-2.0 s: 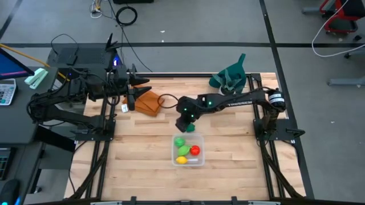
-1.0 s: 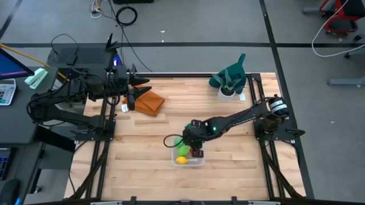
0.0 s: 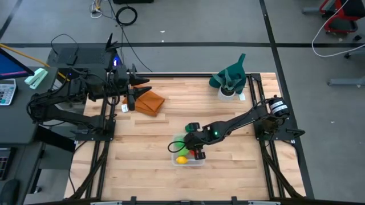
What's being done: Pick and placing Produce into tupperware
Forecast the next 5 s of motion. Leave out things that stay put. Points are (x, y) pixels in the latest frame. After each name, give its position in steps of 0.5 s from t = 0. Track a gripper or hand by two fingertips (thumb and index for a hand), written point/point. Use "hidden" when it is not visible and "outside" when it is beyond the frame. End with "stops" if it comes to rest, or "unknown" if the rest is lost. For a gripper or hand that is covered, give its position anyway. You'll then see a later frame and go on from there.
robot's right gripper: (189, 146)/(188, 142) (189, 146)/(189, 141) (187, 147)/(186, 141) (183, 130)/(183, 124) (184, 121)/(187, 117) (179, 123)/(185, 118) (181, 123)/(191, 117) (184, 123)/(195, 119) (185, 129)/(196, 126) (184, 131)/(195, 128) (182, 130)/(191, 128)

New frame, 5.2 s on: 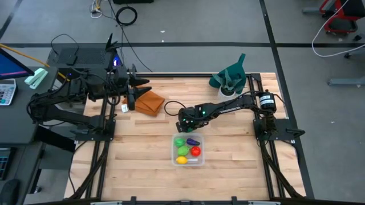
dark green toy pepper: (190, 128) (190, 128) (189, 127) (188, 127) (186, 130) (184, 132) hidden hidden (185, 145) (190, 154) (191, 155)
robot's right gripper: (182, 130)/(191, 128) (183, 130)/(190, 128) (183, 130)/(189, 128) (180, 125)/(186, 124) (174, 127)/(179, 125) (176, 137)/(181, 134) (178, 143)/(181, 139) (177, 135)/(181, 131) (185, 151)/(186, 145) (189, 158)/(190, 152) (188, 160)/(189, 153)

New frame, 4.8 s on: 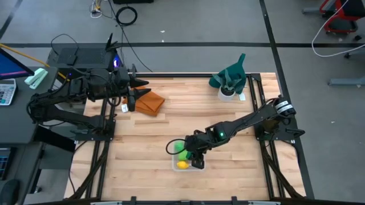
dark green toy pepper: (190, 155) (191, 155) (191, 154) (192, 154) (191, 156) (190, 160) (192, 163) stops
robot's right gripper: (190, 159)/(190, 152) (189, 159)/(190, 153) (189, 158)/(190, 152) (191, 158)/(192, 151) (190, 159)/(191, 151) (191, 161)/(191, 151) (191, 160)/(192, 150) (196, 150)/(196, 149) (204, 109)/(204, 108) (230, 97)/(230, 97) (246, 97)/(246, 97)

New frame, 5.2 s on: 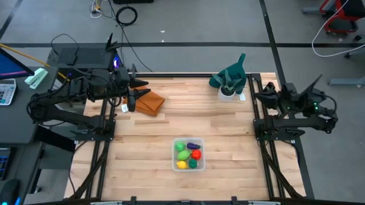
robot's left gripper: (148, 84)/(151, 90) (147, 81)/(150, 86) (147, 81)/(150, 87) (147, 81)/(150, 87) (146, 82)/(149, 88) (147, 84)/(150, 89) (115, 67)/(116, 74) (98, 75)/(99, 82) (121, 91)/(121, 98) (133, 99)/(132, 106) (139, 105)/(138, 111)
robot's right gripper: (254, 95)/(254, 95) (251, 99)/(251, 99) (241, 104)/(241, 104) (236, 107)/(236, 107) (227, 115)/(227, 115) stops

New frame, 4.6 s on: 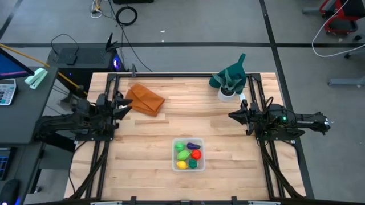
robot's left gripper: (133, 100)/(133, 107) (139, 106)/(138, 112) (142, 110)/(141, 116) (145, 115)/(144, 121) stops

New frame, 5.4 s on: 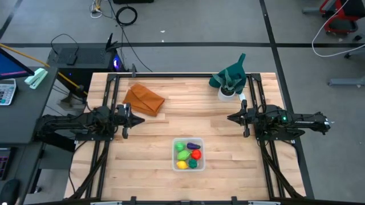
human hand: outside outside outside (4, 183)/(17, 178) (6, 184)/(19, 181) (6, 185)/(18, 183) (5, 188)/(16, 186) (5, 189)/(15, 188) stops

